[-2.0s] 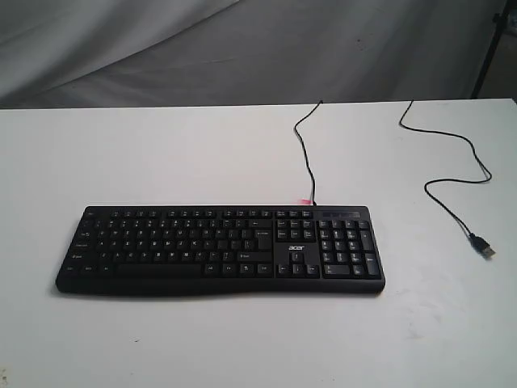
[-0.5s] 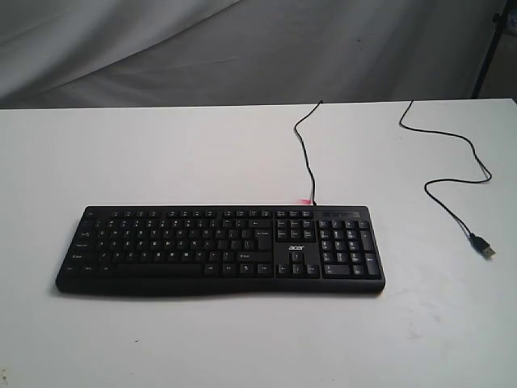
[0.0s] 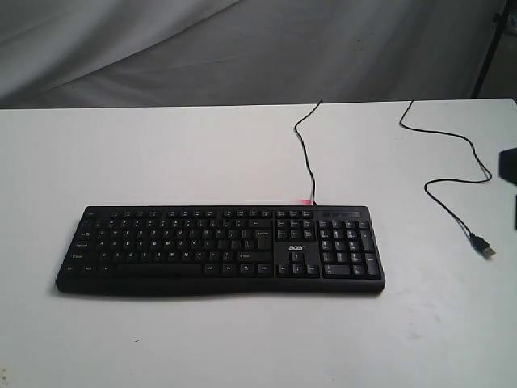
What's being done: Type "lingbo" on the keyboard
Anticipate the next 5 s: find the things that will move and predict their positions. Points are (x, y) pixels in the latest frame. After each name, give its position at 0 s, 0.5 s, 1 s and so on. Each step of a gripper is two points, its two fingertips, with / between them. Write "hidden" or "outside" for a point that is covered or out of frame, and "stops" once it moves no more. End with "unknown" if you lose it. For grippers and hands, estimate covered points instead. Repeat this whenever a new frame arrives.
robot's right gripper: (502, 165)/(502, 165) (296, 153)/(296, 153) (215, 203)/(215, 203) (202, 222)/(202, 222) (197, 228)/(197, 228) (208, 233)/(208, 233) (199, 232)/(199, 232) (204, 234)/(204, 234) (204, 234)/(204, 234) (206, 240)/(206, 240) (187, 210)/(187, 210)

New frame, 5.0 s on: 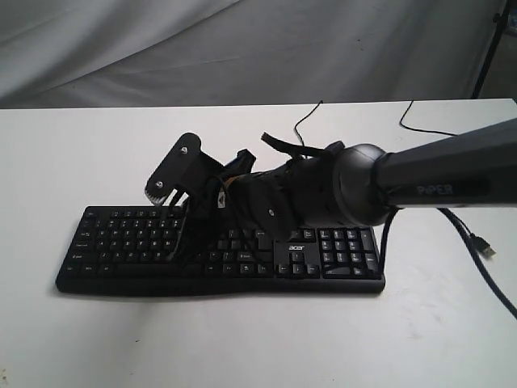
robot's right gripper: (187, 210)/(187, 210) (188, 219)/(188, 219) (189, 225)/(189, 225) (191, 230)/(191, 230) (173, 227)/(173, 227) (166, 245)/(166, 245) (169, 254)/(169, 254) (162, 239)/(162, 239) (147, 227)/(147, 227) (146, 234)/(146, 234) (149, 242)/(149, 242)

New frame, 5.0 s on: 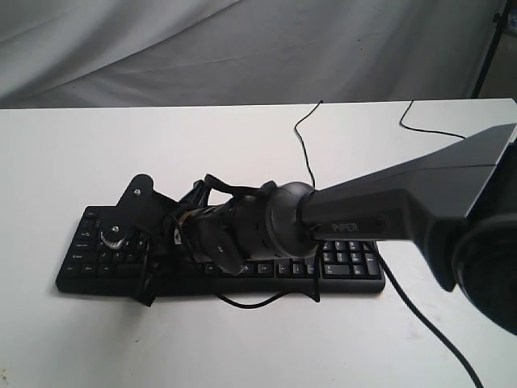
robot's right gripper: (149, 242)/(149, 242) (150, 243)/(150, 243) (150, 243)/(150, 243) (146, 240)/(146, 240) (149, 247)/(149, 247) (150, 250)/(150, 250) (152, 254)/(152, 254) (153, 229)/(153, 229) (188, 216)/(188, 216) (200, 216)/(200, 216) (202, 220)/(202, 220)

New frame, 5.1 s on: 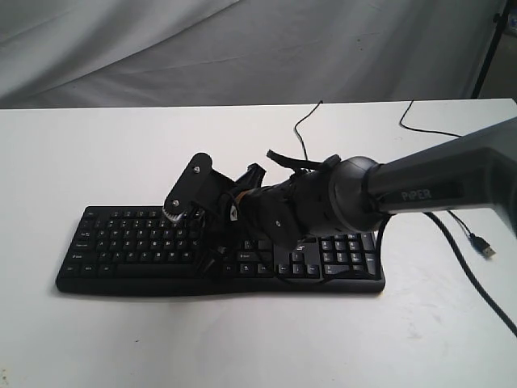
robot's right gripper: (202, 222)/(202, 222) (203, 223)/(203, 223) (204, 230)/(204, 230) (214, 200)/(214, 200) (303, 190)/(303, 190) (362, 189)/(362, 189) (432, 186)/(432, 186) outside outside outside outside

